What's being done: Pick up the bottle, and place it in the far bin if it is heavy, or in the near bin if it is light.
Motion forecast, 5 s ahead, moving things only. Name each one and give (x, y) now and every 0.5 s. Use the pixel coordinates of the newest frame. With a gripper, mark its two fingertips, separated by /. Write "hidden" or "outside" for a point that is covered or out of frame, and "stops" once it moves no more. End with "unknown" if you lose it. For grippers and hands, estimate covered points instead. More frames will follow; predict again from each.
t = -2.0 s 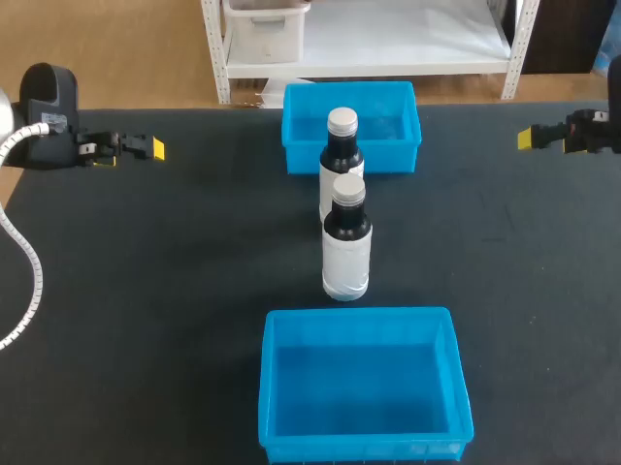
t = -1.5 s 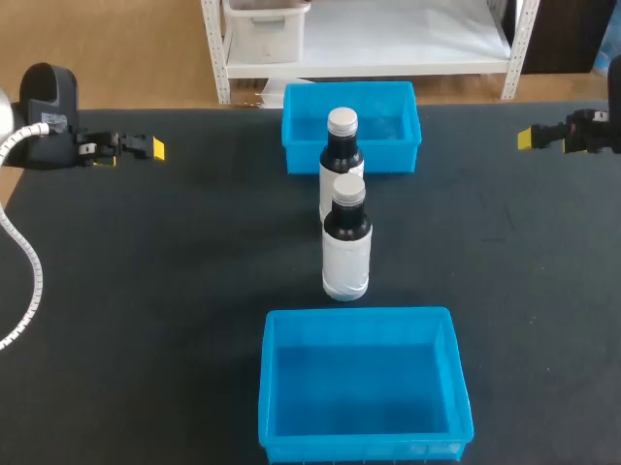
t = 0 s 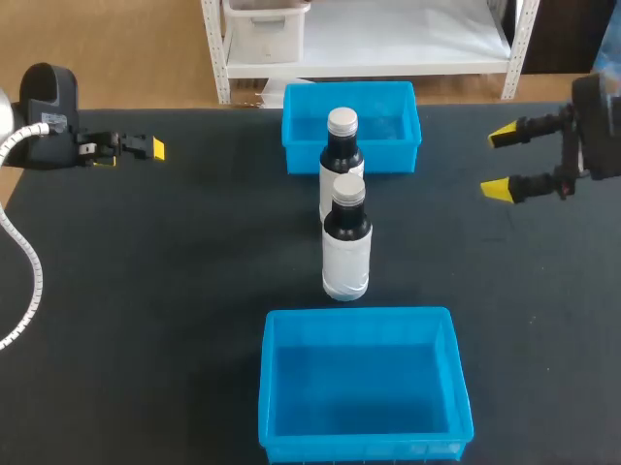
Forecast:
robot's right gripper: (483, 188)/(490, 143) (444, 203)/(432, 159) (410, 208)/(399, 166) (387, 218)/(379, 174) (361, 225)/(355, 181) (349, 228)/(344, 185) (340, 228)/(336, 186) (340, 231)/(336, 189) (338, 230)/(334, 194) (338, 227)/(335, 200) (337, 223)/(335, 203)

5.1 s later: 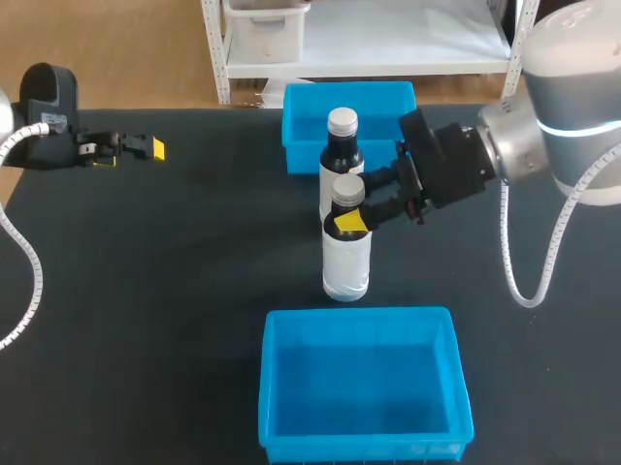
dark bottle with white label and cap: (346, 240) (372, 215) (398, 190) (424, 165) (483, 126) (509, 84) (475, 49) (435, 44) (396, 52) (357, 62) (333, 76)
robot's right gripper: (337, 223)/(335, 203) (341, 213)/(339, 193) (360, 185)/(358, 165) (417, 139)/(417, 122) (480, 102)/(484, 86) (507, 51)/(514, 37) (472, 13)/outside (428, 10)/outside (388, 14)/(391, 1) (347, 34)/(350, 21) (320, 53)/(325, 40)

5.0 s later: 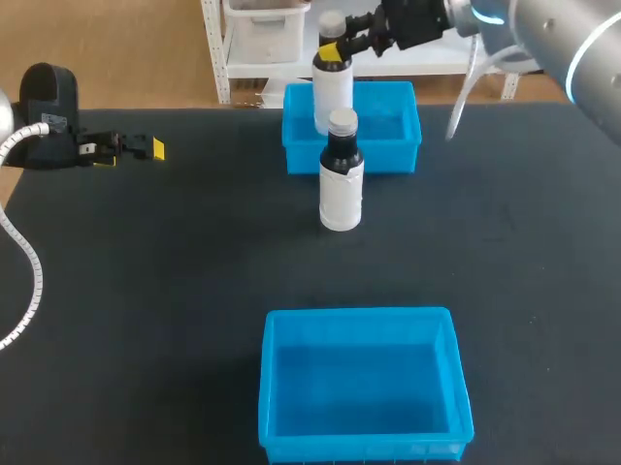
dark bottle with white label and cap: (333, 76) (324, 86) (322, 92) stops
robot's right gripper: (320, 53)/(325, 40) (311, 65)/(317, 51) (309, 72)/(316, 58) (311, 77)/(325, 53) (371, 66)/(382, 43) (458, 73)/(456, 48) (492, 92)/(476, 68) (456, 134)/(438, 107) (405, 142)/(400, 108) (376, 148)/(380, 111) (350, 160)/(352, 124)

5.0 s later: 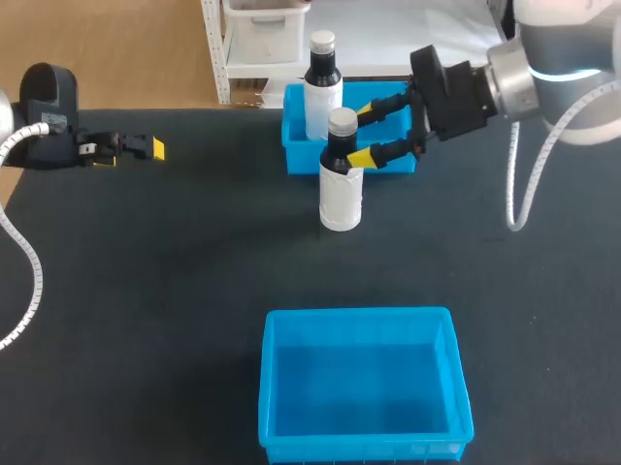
dark bottle with white label and cap: (342, 172) (342, 172) (342, 172) (346, 169) (357, 159) (394, 153) (448, 150) (502, 147) (478, 189) (381, 285) (332, 327)
robot's right gripper: (350, 160)/(352, 124) (336, 164)/(337, 129) (333, 163)/(335, 132) (332, 156)/(333, 138) (338, 146)/(339, 130) (401, 116)/(405, 102) (485, 98)/(491, 83) (526, 105)/(529, 85) (477, 156)/(476, 129) (368, 268)/(364, 233) (318, 320)/(311, 285)

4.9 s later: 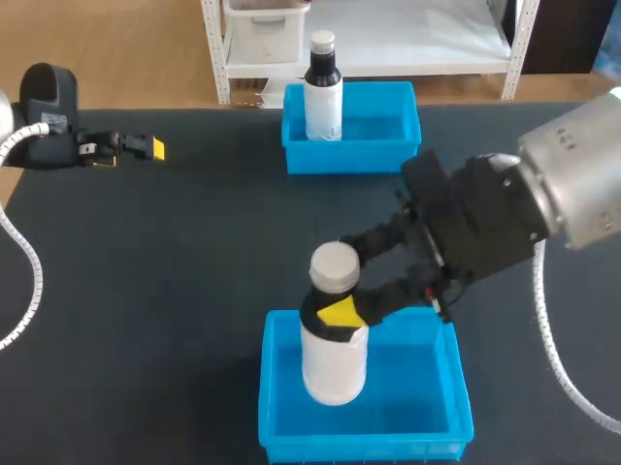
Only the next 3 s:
dark bottle with white label and cap: (334, 326) (326, 331) (318, 336) stops
robot's right gripper: (322, 311)/(316, 276) (309, 337)/(302, 304) (295, 332)/(290, 301) (297, 327)/(293, 298) (302, 332)/(299, 298) (319, 337)/(312, 279) (388, 283)/(396, 235)

